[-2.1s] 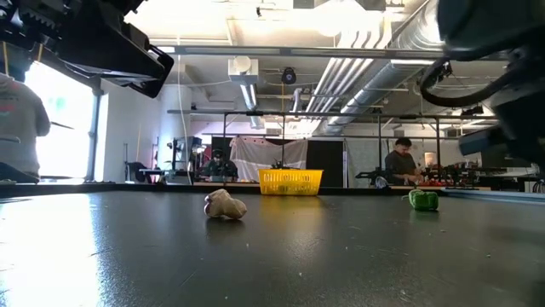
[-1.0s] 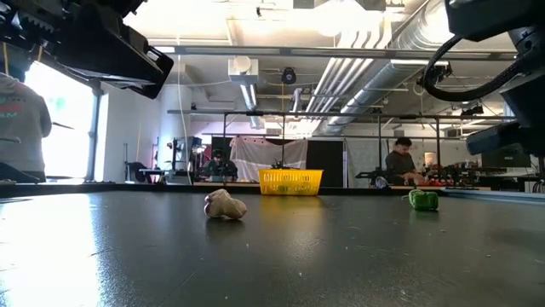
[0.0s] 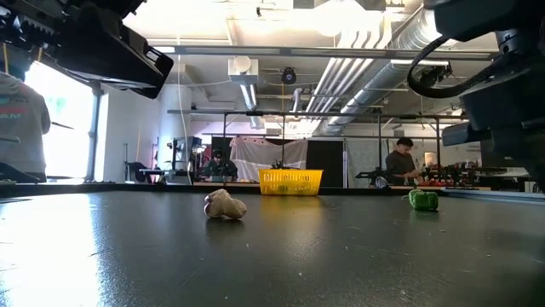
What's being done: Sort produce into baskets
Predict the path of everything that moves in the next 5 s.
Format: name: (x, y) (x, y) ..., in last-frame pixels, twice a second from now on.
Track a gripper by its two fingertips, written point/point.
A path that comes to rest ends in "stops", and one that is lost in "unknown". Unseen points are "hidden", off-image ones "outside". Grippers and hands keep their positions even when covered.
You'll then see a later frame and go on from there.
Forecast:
beige garlic bulb: (225, 205) (225, 205) (225, 205) (225, 205) (225, 205) (225, 205) (225, 205) (225, 205) (229, 205) (247, 152) (263, 133)
left gripper: (163, 78)/(156, 96) (162, 78)/(156, 96) (162, 79)/(156, 96) (166, 82)/(157, 96) (165, 83)/(153, 100) (187, 83)/(167, 93) (202, 142)/(225, 142) (205, 199)/(232, 192) (213, 214)/(227, 203) (236, 158)/(242, 151) (255, 137)/(259, 132)
right gripper: outside outside outside outside outside (506, 58)/(502, 48) (432, 150)/(422, 148) (386, 176)/(375, 173) (375, 177)/(364, 174) (369, 178)/(360, 176) (356, 176)/(348, 173)

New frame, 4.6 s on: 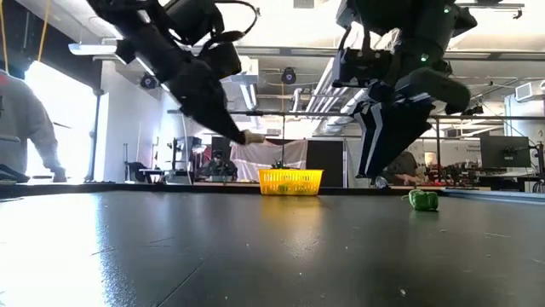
beige garlic bulb: (251, 137) (267, 132) (279, 163) hidden hidden hidden hidden hidden hidden hidden hidden
green bell pepper: (423, 200) (423, 200) (423, 200) (423, 200) (423, 200) (423, 200) (423, 200) (421, 200) (405, 186) (371, 144) (341, 102)
left gripper: (243, 143)/(246, 137) (259, 134)/(264, 130) (270, 164)/(275, 160) (269, 172)/(277, 170) (268, 146)/(273, 143) (252, 117)/(255, 113) (234, 87)/(234, 83) (224, 79)/(223, 75) (226, 83)/(225, 78) (255, 94)/(257, 87) (301, 105)/(307, 94)
right gripper: (368, 178)/(359, 177) (351, 176)/(344, 172) (346, 175)/(340, 171) (344, 175)/(338, 171) (342, 159)/(336, 155) (379, 166)/(373, 161) (422, 176)/(417, 172) (425, 198)/(425, 191) (400, 194)/(403, 185) (366, 151)/(368, 140) (337, 108)/(339, 97)

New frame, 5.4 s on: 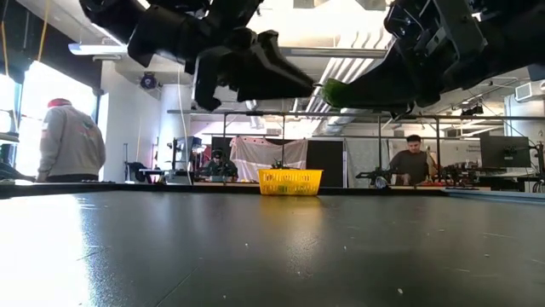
green bell pepper: (338, 93) (334, 88) (330, 80) (277, 57) (177, 38) hidden hidden hidden hidden hidden hidden
left gripper: (310, 95)/(316, 84) (320, 85)/(326, 77) (318, 74)/(322, 69) (267, 46)/(273, 42) (173, 24)/(183, 21) outside outside (162, 49)/(168, 65) (200, 69)/(192, 86) (226, 86)/(208, 102) (227, 92)/(208, 105)
right gripper: (334, 100)/(337, 89) (330, 94)/(333, 85) (328, 89)/(332, 89) (331, 87)/(329, 102) (332, 93)/(330, 110) (332, 98)/(332, 113) (331, 99)/(333, 113) (415, 125)/(412, 126) outside outside outside

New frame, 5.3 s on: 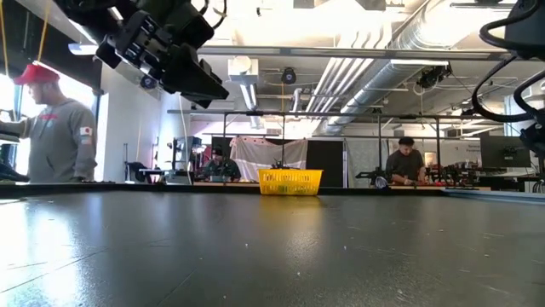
small white produce item: hidden hidden (414, 165) (352, 165) (290, 165) hidden hidden hidden hidden hidden hidden
left gripper: (228, 96)/(208, 107) (196, 62)/(178, 78) (173, 52)/(152, 72) (174, 51)/(152, 75) (175, 49)/(152, 78) (173, 54)/(147, 84) (171, 59)/(142, 90) (168, 55)/(140, 88) (167, 66)/(134, 96) (155, 66)/(123, 99) (151, 78)/(112, 107)
right gripper: outside outside (422, 165)/(417, 159) (355, 164)/(356, 162) (289, 164)/(295, 165) (289, 159)/(296, 160) (289, 155)/(298, 155) (322, 139)/(328, 141) (372, 114)/(376, 118) (401, 103)/(404, 107) (410, 98)/(412, 101)

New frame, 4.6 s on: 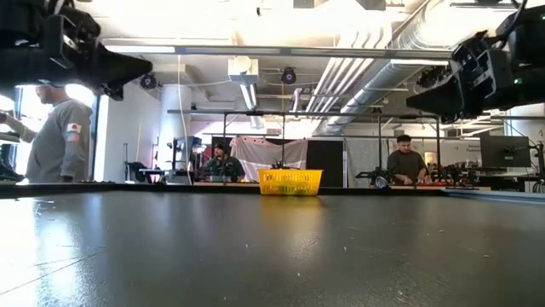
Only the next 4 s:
left gripper: (152, 66)/(120, 100) (151, 81)/(110, 109) (151, 96)/(103, 120) stops

